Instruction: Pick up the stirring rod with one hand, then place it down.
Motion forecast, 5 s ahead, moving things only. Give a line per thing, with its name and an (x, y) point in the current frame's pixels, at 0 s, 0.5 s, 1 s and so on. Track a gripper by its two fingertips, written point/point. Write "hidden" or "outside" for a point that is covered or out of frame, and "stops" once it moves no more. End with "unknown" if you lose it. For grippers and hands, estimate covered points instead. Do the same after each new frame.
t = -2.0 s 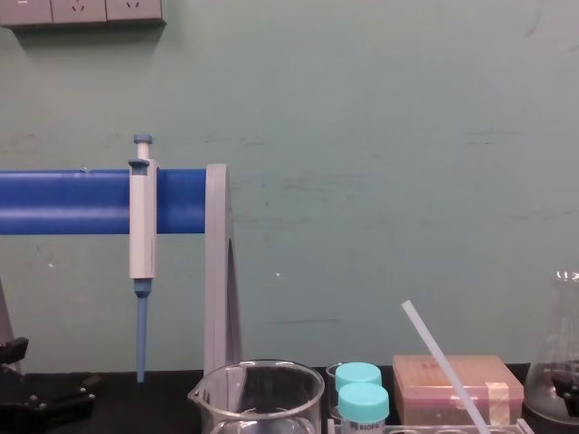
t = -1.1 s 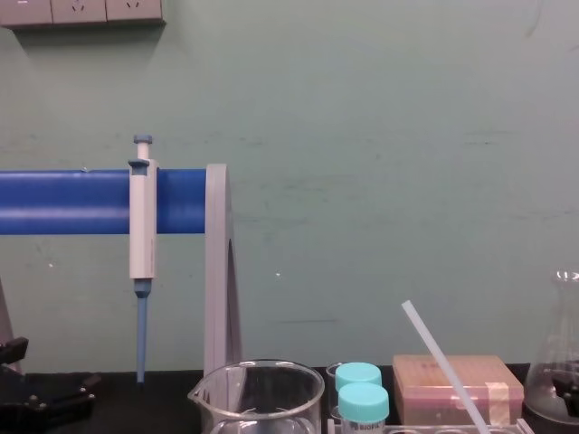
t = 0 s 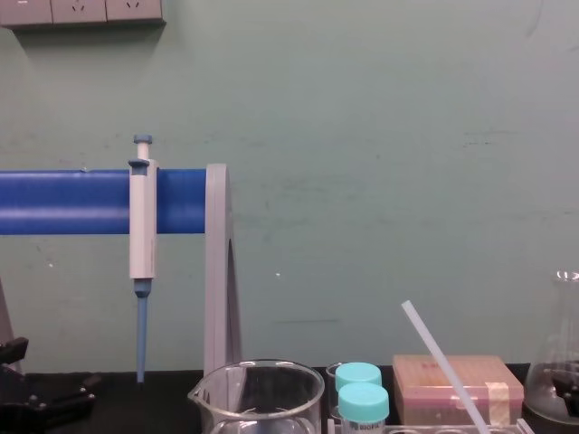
translucent white stirring rod: (474, 413) (474, 413) (474, 413) (474, 413) (474, 413) (477, 411) (480, 409) (482, 408) (482, 372) (498, 301) (511, 212)
right black gripper: (555, 382)/(577, 371) (547, 353)/(577, 339) (496, 354)/(546, 332) (439, 394)/(482, 354) (402, 392)/(444, 349) (411, 385)/(440, 356) (420, 378)/(435, 362) (426, 374)/(433, 366) (431, 328)/(438, 320) (451, 251)/(458, 243) (469, 163)/(477, 155)

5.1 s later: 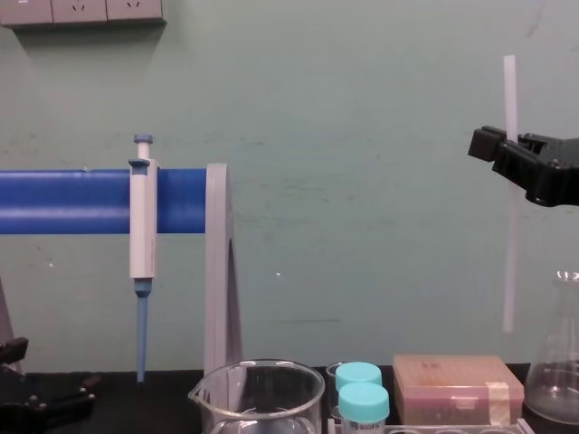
translucent white stirring rod: (513, 193) (514, 200) (515, 207) (516, 212) (516, 215) (516, 217) (516, 219) (514, 246) (511, 280) (512, 317) (505, 335)
right black gripper: (472, 146)/(480, 137) (473, 151)/(481, 144) (474, 157)/(482, 150) (474, 162)/(482, 155) (474, 165)/(482, 158) (474, 167)/(482, 160) (474, 169)/(482, 162) (469, 195)/(477, 188) (463, 227)/(470, 220) (463, 264)/(471, 257) (457, 284)/(464, 276)

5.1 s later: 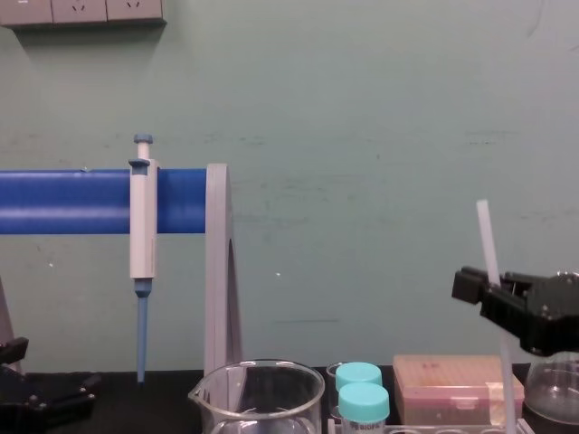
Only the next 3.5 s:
translucent white stirring rod: (503, 337) (501, 376) (497, 396) (496, 407) (491, 408) (480, 412) (475, 413) (474, 413)
right black gripper: (455, 287)/(462, 278) (455, 325)/(463, 317) (451, 344)/(458, 337) (448, 356)/(455, 348) (442, 358)/(456, 344) (431, 361)/(464, 334) (471, 358)/(508, 330) (553, 352)/(577, 335)

